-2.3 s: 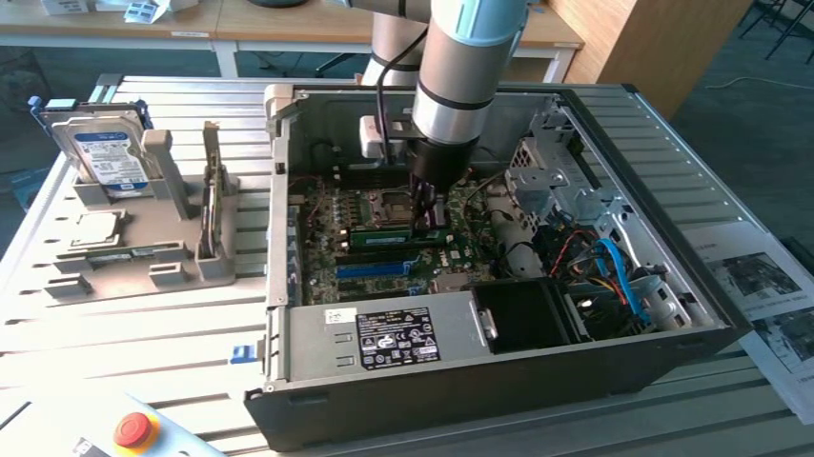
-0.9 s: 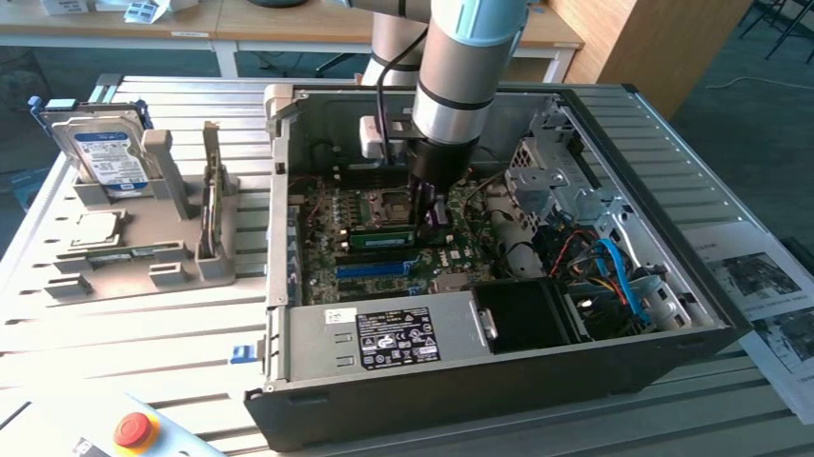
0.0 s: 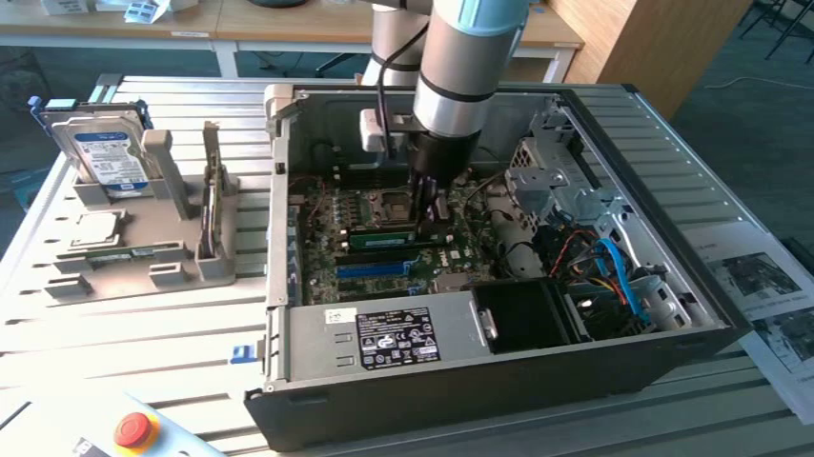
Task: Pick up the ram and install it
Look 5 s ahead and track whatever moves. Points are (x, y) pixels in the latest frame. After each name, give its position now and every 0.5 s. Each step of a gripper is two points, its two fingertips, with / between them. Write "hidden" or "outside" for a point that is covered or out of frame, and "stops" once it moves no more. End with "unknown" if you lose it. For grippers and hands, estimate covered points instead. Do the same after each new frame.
gripper: (414, 221)/(419, 241) (416, 214)/(420, 234) (417, 206)/(422, 226) (419, 200)/(423, 220) (420, 194)/(425, 214) (421, 187)/(426, 207) (423, 180)/(428, 200) (424, 174)/(429, 193) (425, 169)/(430, 188) (426, 162)/(432, 182) (427, 160)/(432, 179)

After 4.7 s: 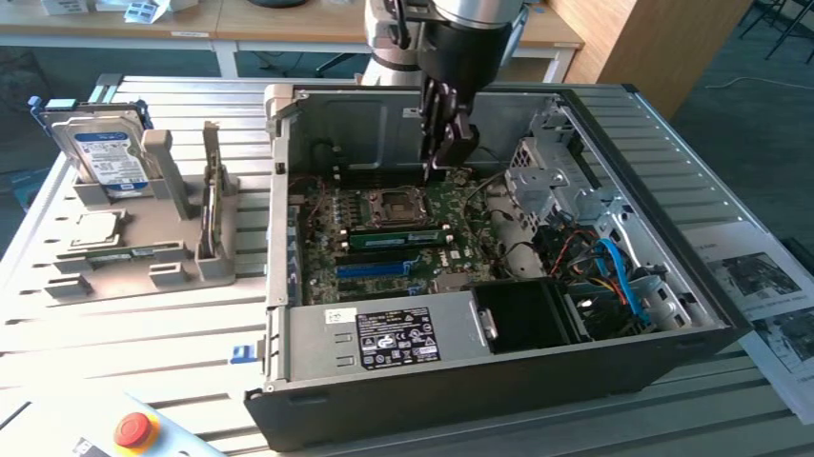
gripper: (427, 160)/(432, 180) (427, 160)/(432, 179) (427, 160)/(432, 179) (427, 160)/(432, 179) (428, 165)/(431, 175) (429, 170)/(429, 170) (429, 170)/(430, 170) (429, 170)/(429, 170) (432, 170)/(432, 170) (438, 169)/(439, 170) (448, 169)/(449, 169)

